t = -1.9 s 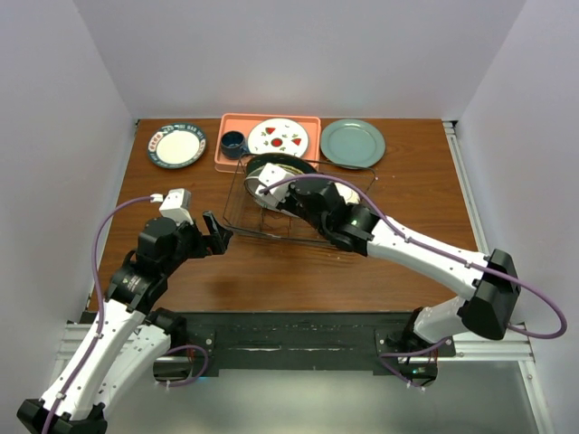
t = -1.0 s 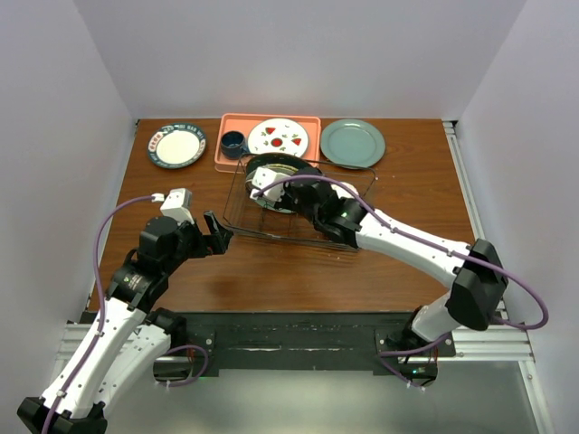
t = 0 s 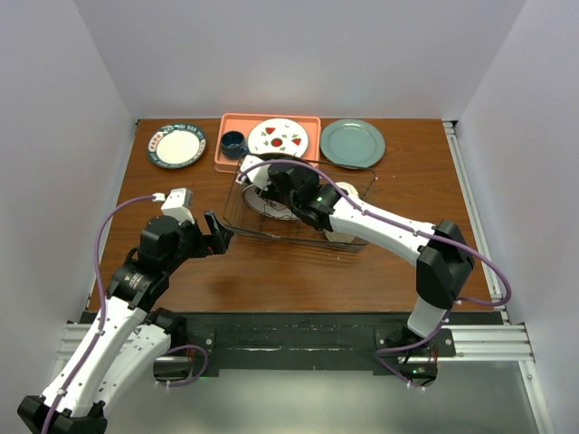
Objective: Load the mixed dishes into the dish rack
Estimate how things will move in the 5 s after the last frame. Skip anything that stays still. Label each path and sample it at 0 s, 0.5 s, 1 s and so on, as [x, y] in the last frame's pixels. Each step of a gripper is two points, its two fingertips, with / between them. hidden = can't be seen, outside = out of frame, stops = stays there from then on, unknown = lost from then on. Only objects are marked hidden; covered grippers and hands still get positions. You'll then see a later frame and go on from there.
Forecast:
robot's left gripper: [202, 233]/[231, 232] [202, 233]/[231, 232] [196, 224]/[224, 212] [178, 189]/[195, 166] [182, 186]/[189, 162] [181, 173]/[180, 148] [177, 168]/[176, 156] [177, 165]/[176, 156] [176, 153]/[176, 153] [170, 165]/[170, 165] [152, 168]/[152, 168]
robot's right gripper: [281, 186]/[287, 174] [287, 187]/[306, 162] [301, 184]/[335, 165] [311, 191]/[346, 184] [308, 196]/[342, 190] [315, 194]/[349, 189] [318, 194]/[352, 189] [323, 192]/[358, 188] [327, 190]/[363, 187] [318, 198]/[353, 193] [298, 217]/[327, 210]

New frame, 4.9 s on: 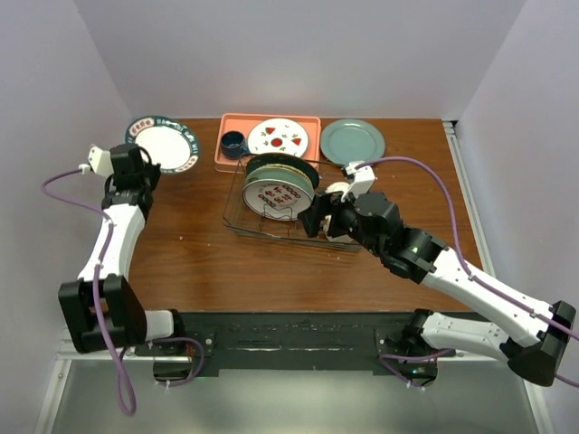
white plate with dark green lettered rim: [163, 145] [205, 149] [236, 165] [244, 178] [265, 182] [275, 187] [277, 194] [277, 197] [275, 205] [274, 212] [274, 214]
robot's left gripper: [152, 168]/[152, 168] [183, 169]/[183, 169] [205, 181]/[205, 181] [214, 198]/[214, 198] [186, 196]/[208, 194] [173, 208]/[201, 203] [180, 211]/[206, 206] stops
robot's right gripper: [299, 214]/[329, 207] [284, 215]/[312, 206] [263, 186]/[291, 176] [268, 177]/[271, 176] [285, 178]/[287, 178] [291, 172]/[293, 171] [290, 185]/[291, 183] [285, 193]/[285, 191] [274, 205]/[275, 203] [274, 204]/[278, 193] [271, 212]/[289, 179]

